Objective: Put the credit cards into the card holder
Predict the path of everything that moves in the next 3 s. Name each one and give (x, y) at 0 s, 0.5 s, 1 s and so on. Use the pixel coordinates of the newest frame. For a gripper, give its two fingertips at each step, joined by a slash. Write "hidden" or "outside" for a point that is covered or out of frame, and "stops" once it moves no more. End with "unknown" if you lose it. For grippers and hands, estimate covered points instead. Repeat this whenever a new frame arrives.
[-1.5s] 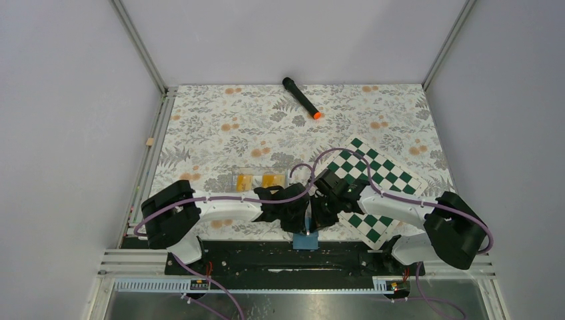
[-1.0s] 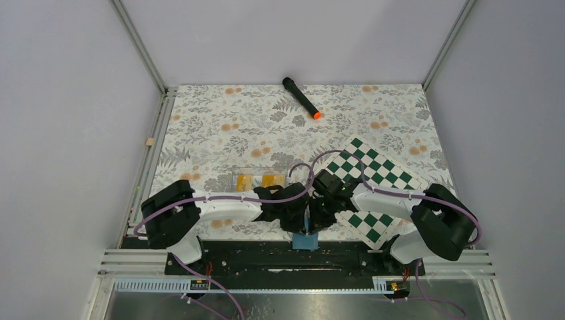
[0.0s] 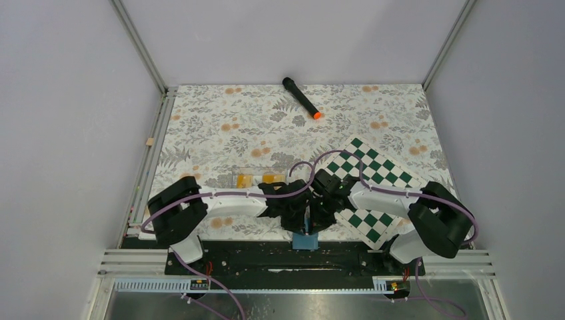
robot's left gripper: (304, 233)/(304, 233) (289, 209)/(307, 210) (262, 196)/(271, 192) (224, 177)/(248, 176) (191, 171)/(217, 167) (193, 158)/(217, 155) (192, 155)/(217, 152)
robot's right gripper: (310, 232)/(310, 232) (305, 216)/(316, 215) (312, 200)/(330, 203) (341, 180)/(364, 182) (374, 168)/(398, 174) (375, 155)/(398, 160) (374, 152)/(397, 156)

